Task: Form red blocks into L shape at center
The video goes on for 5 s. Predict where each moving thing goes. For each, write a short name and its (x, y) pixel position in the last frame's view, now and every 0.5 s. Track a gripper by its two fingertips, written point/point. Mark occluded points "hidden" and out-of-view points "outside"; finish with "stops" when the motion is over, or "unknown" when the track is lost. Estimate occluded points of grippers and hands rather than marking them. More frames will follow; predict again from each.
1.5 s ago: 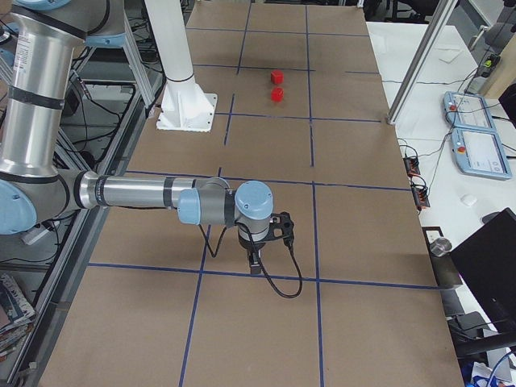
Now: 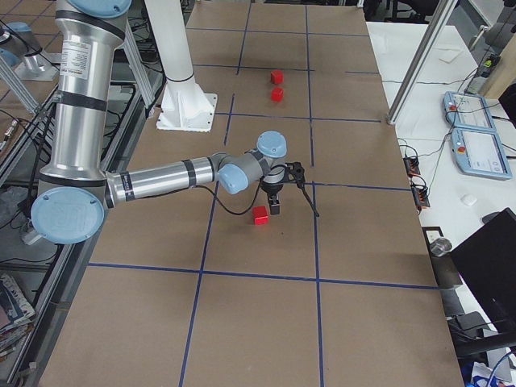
red cube block: (260, 215) (260, 215) (260, 215) (263, 208) (271, 185) (276, 151) (279, 112) (273, 106) (273, 108) stops
robot's right gripper: (270, 192)/(274, 213) (263, 196)/(267, 216) (256, 204)/(261, 223) (255, 211)/(259, 226) (262, 190)/(265, 200) (273, 141)/(274, 150) (276, 113)/(275, 121) (271, 106)/(271, 113) (270, 110)/(270, 117) (269, 112)/(269, 119) (272, 104)/(271, 116)

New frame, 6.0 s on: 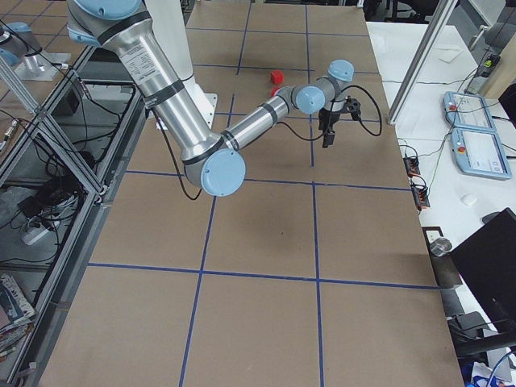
red cube block: (277, 94) (277, 94) (277, 94) (277, 94) (277, 94) (277, 94) (277, 94) (277, 94) (277, 94) (283, 101) (289, 107)
robot's left gripper: outside/(279, 4) outside/(290, 1) outside/(297, 2) (298, 26)/(292, 30) (288, 60)/(284, 66) (282, 82)/(280, 91) (282, 89)/(279, 98) (281, 93)/(278, 101) (281, 96)/(279, 102) (284, 98)/(283, 103) (293, 108)/(293, 114)
robot's right gripper: (319, 127)/(322, 143) (315, 185)/(325, 205) (281, 231)/(289, 257) (265, 242)/(270, 270) stops

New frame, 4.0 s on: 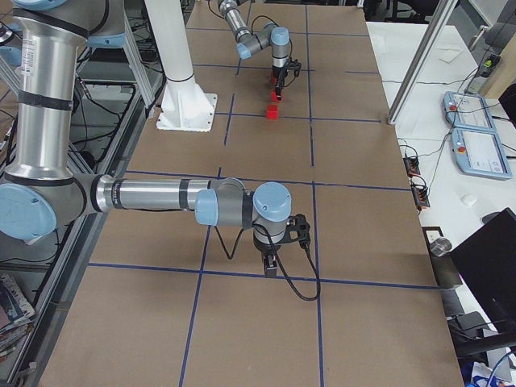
red cube block: (277, 94) (283, 101) (289, 107) (289, 109) (288, 110) (287, 111) (285, 111) stops
robot's left gripper: (281, 96)/(279, 102) (284, 98)/(283, 103) (293, 108)/(293, 114) (293, 112)/(294, 119) (291, 111)/(292, 118) (290, 110)/(291, 117) (288, 111)/(289, 118) stops

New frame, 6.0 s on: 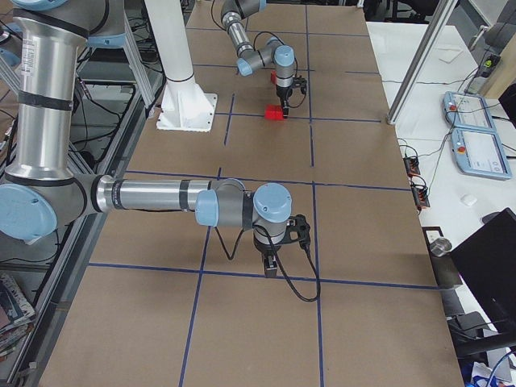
robot's left gripper: (284, 113)/(284, 119) (283, 113)/(284, 119) (283, 113)/(284, 119) (284, 112)/(284, 120) (283, 105)/(284, 116) (286, 80)/(286, 90) (283, 60)/(286, 69) (279, 61)/(286, 70) (276, 69)/(283, 78) stops

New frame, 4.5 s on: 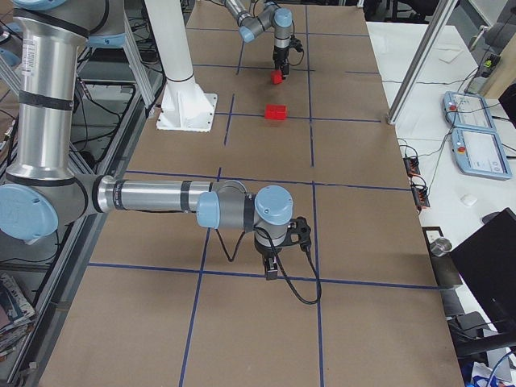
red cube block: (277, 77) (277, 77) (277, 77) (277, 77) (277, 77) (277, 77) (277, 77) (277, 77) (280, 76) (283, 77) (282, 86)
robot's left gripper: (277, 72)/(283, 81) (276, 72)/(282, 81) (276, 71)/(282, 80) (276, 72)/(282, 81) (275, 73)/(281, 83) (273, 76)/(278, 85) (274, 77)/(278, 85) (275, 77)/(279, 84) (279, 77)/(284, 82) (284, 81)/(292, 84) (286, 93)/(295, 94)

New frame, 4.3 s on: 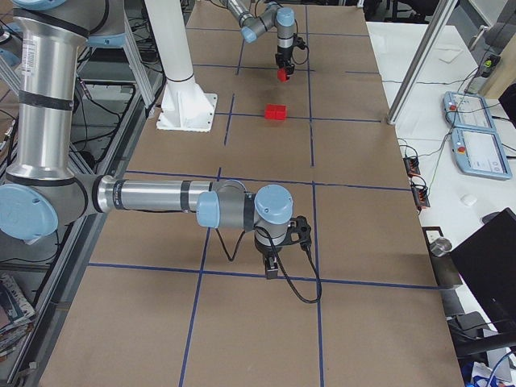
red cube block: (283, 74) (282, 83) (282, 92) (281, 102) stops
robot's left gripper: (283, 78)/(290, 82) (286, 88)/(296, 90) (279, 99)/(289, 100) (276, 105)/(286, 106) (275, 106)/(285, 107) (276, 107)/(286, 108) (276, 107)/(286, 108) (277, 108)/(287, 109) (277, 109)/(287, 110) (276, 108)/(287, 110) (272, 100)/(288, 103)

